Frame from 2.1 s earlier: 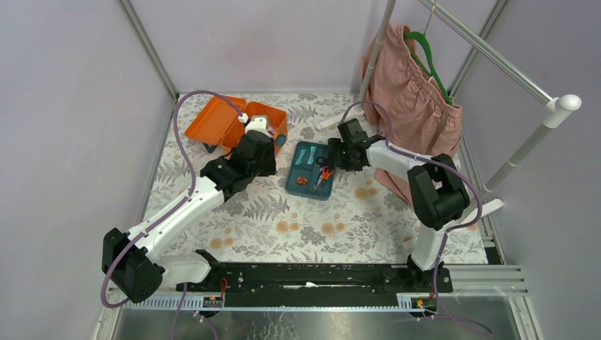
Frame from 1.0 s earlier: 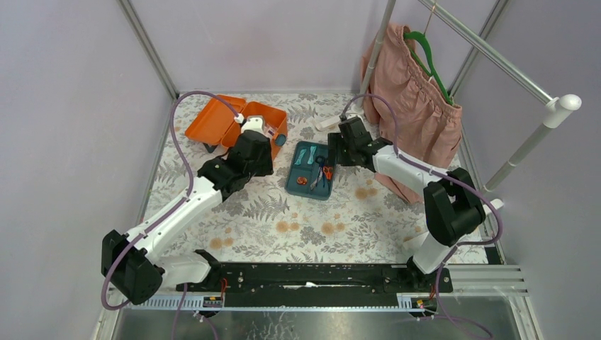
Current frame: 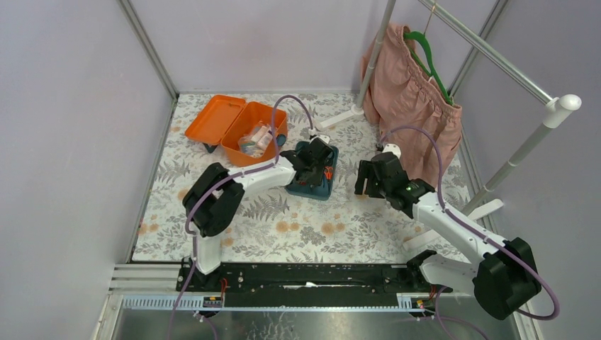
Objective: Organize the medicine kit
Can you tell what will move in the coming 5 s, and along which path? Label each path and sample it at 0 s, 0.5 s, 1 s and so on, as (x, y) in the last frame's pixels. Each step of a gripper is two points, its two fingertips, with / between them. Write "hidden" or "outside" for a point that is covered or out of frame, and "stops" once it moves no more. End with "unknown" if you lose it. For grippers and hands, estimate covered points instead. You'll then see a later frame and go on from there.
teal compartment tray: (312, 170) (309, 170) (309, 170) (309, 170) (309, 170) (309, 168) (308, 166) (318, 139) (308, 120) (275, 112) (257, 108)
robot's left gripper: (311, 178)/(318, 180) (308, 173)/(314, 175) (305, 169)/(312, 171) (304, 172)/(310, 173) (305, 170)/(310, 171) (306, 168)/(309, 169) (307, 168)/(307, 168) (314, 140)/(314, 140) (301, 122)/(301, 122) (272, 114)/(272, 114) (255, 112)/(255, 112)
robot's right gripper: (356, 185)/(377, 188) (357, 187)/(377, 190) (356, 187)/(377, 190) (356, 188)/(377, 191) (356, 188)/(376, 191) (356, 188)/(376, 191) (356, 189)/(377, 192) (358, 190)/(379, 194) (358, 191)/(380, 195) (354, 193)/(379, 197) (352, 197)/(377, 201)

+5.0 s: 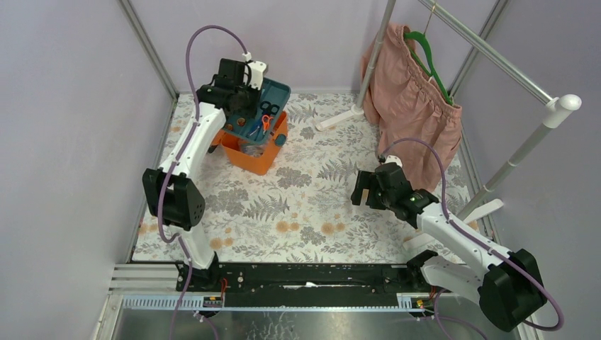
teal compartment tray: (257, 108) (255, 116) (253, 123) (254, 125) (254, 126) (255, 128) (256, 130) (261, 134) (281, 148) (292, 156) (294, 157)
orange medicine box with hinged lid: (239, 131) (239, 131) (239, 131) (239, 131) (239, 131) (240, 132) (240, 133) (245, 136) (266, 149) (277, 157) (279, 158)
robot's left gripper: (255, 112)/(255, 112) (253, 121)/(253, 121) (251, 124)/(251, 124) (251, 126)/(251, 126) (252, 128)/(252, 128) (252, 132)/(252, 132) (253, 134)/(253, 134) (261, 136)/(261, 136) (285, 153)/(285, 153) (291, 157)/(295, 158) (282, 134)/(292, 136)

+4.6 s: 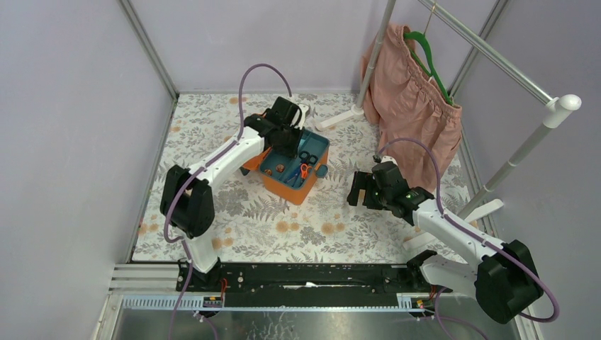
teal compartment tray: (294, 157) (294, 157) (294, 157) (294, 157) (294, 157) (296, 158) (299, 160) (302, 162) (310, 165) stops
orange medicine box with hinged lid: (279, 158) (279, 158) (279, 158) (279, 158) (279, 158) (281, 159) (284, 160) (287, 160) (295, 162) (296, 162) (297, 158)
robot's left gripper: (291, 154)/(296, 156) (275, 129)/(285, 130) (216, 125)/(229, 116) (211, 139)/(222, 126) (213, 149)/(226, 134) (223, 150)/(238, 136) (229, 146)/(243, 133) (242, 143)/(254, 131) (253, 144)/(263, 132) (260, 155)/(271, 143) (263, 141)/(272, 130)
robot's right gripper: (348, 199)/(372, 202) (348, 198)/(372, 202) (342, 189)/(365, 194) (337, 183)/(360, 188) (331, 172)/(353, 178) (320, 163)/(342, 170) (318, 168)/(340, 174) (317, 169)/(339, 175) (319, 170)/(341, 177) (319, 170)/(342, 176) (324, 163)/(348, 168)

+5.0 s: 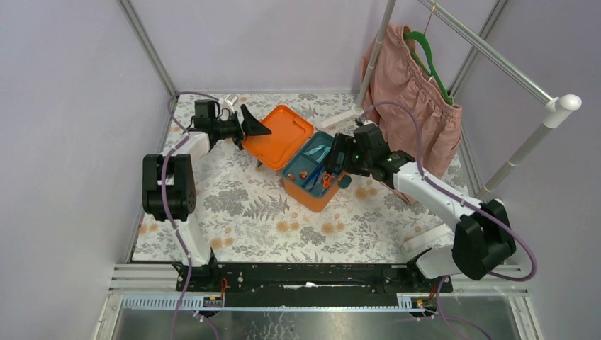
orange medicine box with hinged lid: (297, 158) (304, 158) (311, 158) (314, 161) (316, 166) (314, 166) (308, 163) (302, 162) stops
robot's left gripper: (263, 141)/(271, 129) (269, 131)/(277, 122) (283, 129)/(293, 123) (298, 138)/(308, 134) (290, 123)/(305, 121) (277, 129)/(299, 125) (263, 146)/(284, 140) (268, 125)/(292, 127) (288, 145)/(310, 153) (293, 155)/(315, 163) (291, 150)/(314, 159)
robot's right gripper: (325, 162)/(348, 168) (354, 177)/(380, 183) (354, 184)/(381, 189) (349, 179)/(375, 186) (353, 175)/(379, 182) (362, 183)/(388, 190) (338, 169)/(362, 173) (342, 170)/(365, 177) (334, 182)/(353, 193) (329, 175)/(347, 188) (327, 172)/(344, 184)

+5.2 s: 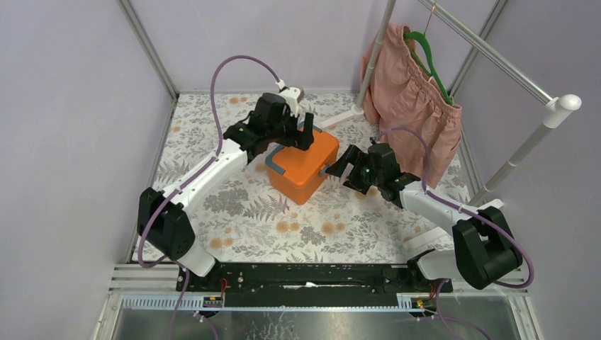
robot's right gripper: (327, 171)/(344, 183) (327, 170)/(344, 182) (325, 170)/(342, 182) (322, 165)/(340, 177) (333, 163)/(353, 174) (328, 179)/(346, 192) (323, 175)/(338, 189) stops

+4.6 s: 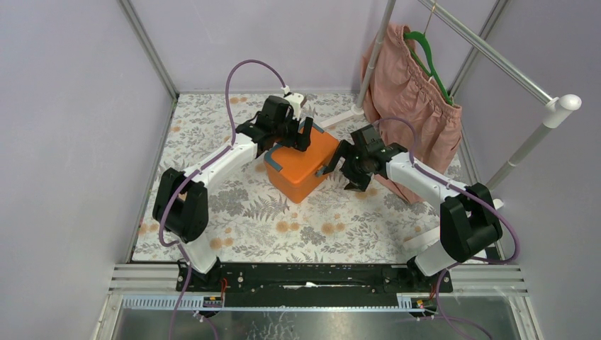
robot's left gripper: (289, 136)/(311, 144) (288, 135)/(310, 142) (288, 134)/(310, 142) (294, 137)/(315, 145) (293, 137)/(315, 145) (293, 137)/(315, 145) (284, 149)/(307, 155) (275, 156)/(299, 162) stops
robot's right gripper: (323, 172)/(344, 187) (321, 172)/(342, 186) (321, 171)/(342, 186) (311, 148)/(330, 164) (332, 161)/(353, 174) (349, 186)/(372, 199) (333, 165)/(355, 175) (335, 158)/(358, 166) (345, 185)/(365, 197) (329, 173)/(344, 187) (326, 167)/(337, 181)

